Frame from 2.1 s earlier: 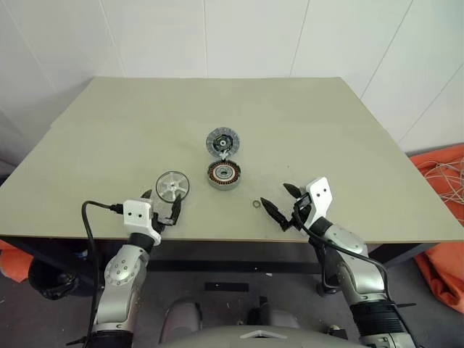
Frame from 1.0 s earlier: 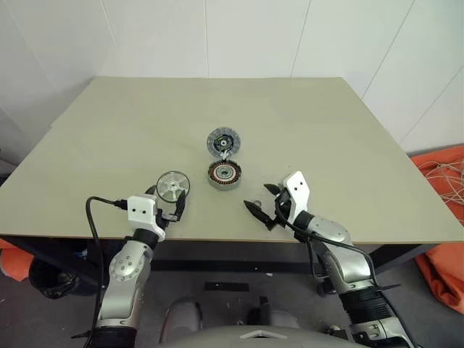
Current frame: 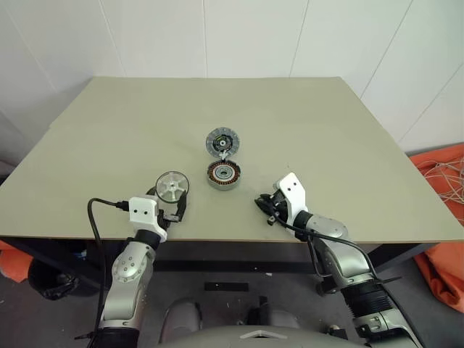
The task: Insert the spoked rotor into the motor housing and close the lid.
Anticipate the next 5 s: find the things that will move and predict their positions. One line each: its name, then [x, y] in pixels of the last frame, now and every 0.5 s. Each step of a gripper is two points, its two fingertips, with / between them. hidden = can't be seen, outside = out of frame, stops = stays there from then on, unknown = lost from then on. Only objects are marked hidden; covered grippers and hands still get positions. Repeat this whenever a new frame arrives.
small metal washer: [257, 203] [247, 195] [230, 183] [221, 179] [221, 173] stops
right gripper: [254, 201]/[260, 196] [244, 193]/[249, 187] [227, 182]/[232, 176] [218, 178]/[223, 174] [219, 172]/[223, 169] [218, 173]/[225, 166] [212, 172]/[227, 158] [218, 158]/[223, 155] [219, 164]/[223, 161] [221, 169]/[225, 166] [222, 170]/[226, 167]

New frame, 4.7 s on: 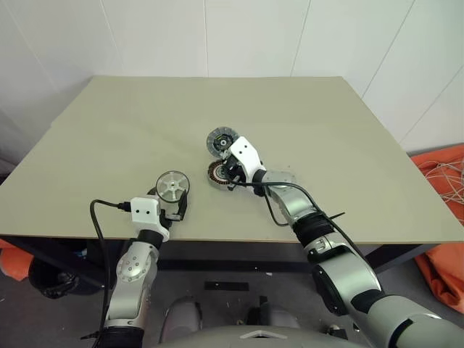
right gripper: [222, 169]/[225, 166] [223, 170]/[226, 167] [222, 172]/[225, 169] [221, 171]/[225, 168] [223, 169]/[226, 166] [222, 162]/[225, 159] [219, 157]/[223, 153] [221, 172]/[225, 169] stops

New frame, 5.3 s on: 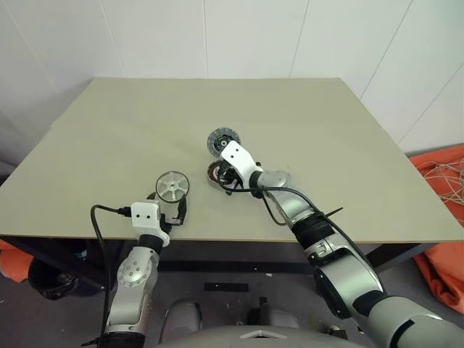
left gripper: [155, 191]/[185, 194] [155, 191]/[185, 194] [155, 191]/[185, 194] [155, 191]/[185, 194] [154, 191]/[184, 194] [154, 191]/[184, 194] [154, 192]/[184, 194] [143, 196]/[173, 196] [131, 198]/[154, 187] [130, 194]/[150, 180] [144, 196]/[161, 182]
right gripper: [218, 173]/[222, 170] [220, 173]/[223, 170] [223, 173]/[226, 170] [226, 170]/[230, 167] [230, 168]/[233, 165] [223, 169]/[226, 166] [220, 167]/[223, 165] [221, 152]/[224, 149] [240, 155]/[242, 152] [245, 156]/[247, 154] [246, 155]/[248, 153]

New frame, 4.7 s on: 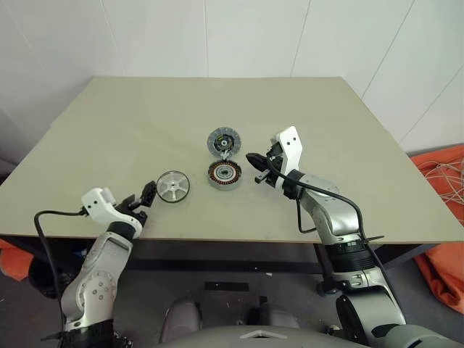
spoked rotor: [173, 186] [173, 186] [173, 186] [175, 185] [175, 184] [182, 170] [201, 159] [218, 162] [221, 166] [225, 168] [228, 166]
left gripper: [135, 194]/[154, 181] [150, 196]/[165, 183] [161, 198]/[174, 183] [165, 196]/[172, 187] [165, 195]/[168, 191] [173, 183]/[176, 178] [191, 172]/[194, 167] [208, 174]/[211, 169] [212, 177]/[215, 172] [216, 178]/[219, 173] [219, 176]/[221, 171]

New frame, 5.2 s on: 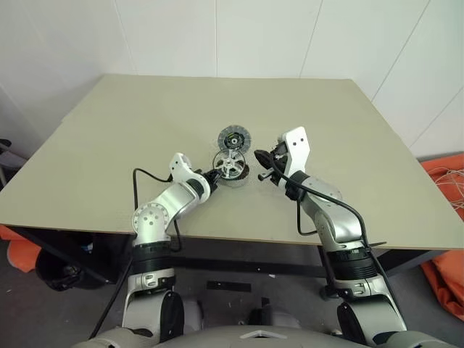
left gripper: [220, 174]/[223, 169] [220, 172]/[223, 167] [220, 174]/[223, 169] [222, 174]/[226, 165] [221, 176]/[228, 157] [212, 170]/[223, 156] [210, 160]/[222, 166] [223, 162]/[228, 165] [228, 161]/[232, 163] [225, 159]/[229, 161] [175, 156]/[178, 155]
right gripper: [254, 152]/[256, 150] [254, 152]/[256, 150] [254, 152]/[256, 150] [254, 152]/[256, 149] [255, 152]/[258, 149] [255, 151]/[257, 149] [253, 151]/[255, 149] [252, 151]/[254, 149] [252, 151]/[254, 149] [249, 150]/[252, 148] [228, 169]/[231, 166]

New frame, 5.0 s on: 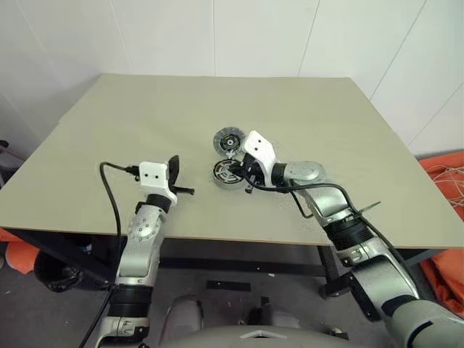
spoked rotor: [229, 172] [228, 172] [228, 171] [228, 171] [228, 171] [229, 171] [230, 171] [238, 169] [242, 166] [238, 164] [243, 167]
motor housing with copper coils: [229, 174] [228, 174] [228, 173] [228, 173] [228, 173] [229, 173] [230, 174] [238, 172] [242, 170] [236, 168] [241, 172]
round grey motor lid: [230, 141] [230, 141] [229, 141] [229, 140] [229, 140] [231, 142] [236, 145] [246, 141] [260, 143] [265, 151] [270, 162]
left gripper: [175, 156]/[178, 155] [171, 160]/[173, 160] [173, 161]/[176, 161] [175, 162]/[177, 161] [177, 162]/[180, 162] [178, 163]/[181, 162] [178, 163]/[181, 162] [179, 163]/[182, 163] [181, 164]/[184, 163] stops
right gripper: [228, 169]/[231, 166] [235, 191]/[243, 174] [242, 199]/[246, 176] [241, 199]/[244, 176] [243, 198]/[244, 174] [242, 194]/[243, 174] [239, 184]/[241, 173] [245, 182]/[247, 173] [243, 180]/[245, 172] [228, 174]/[233, 168] [231, 174]/[235, 167]

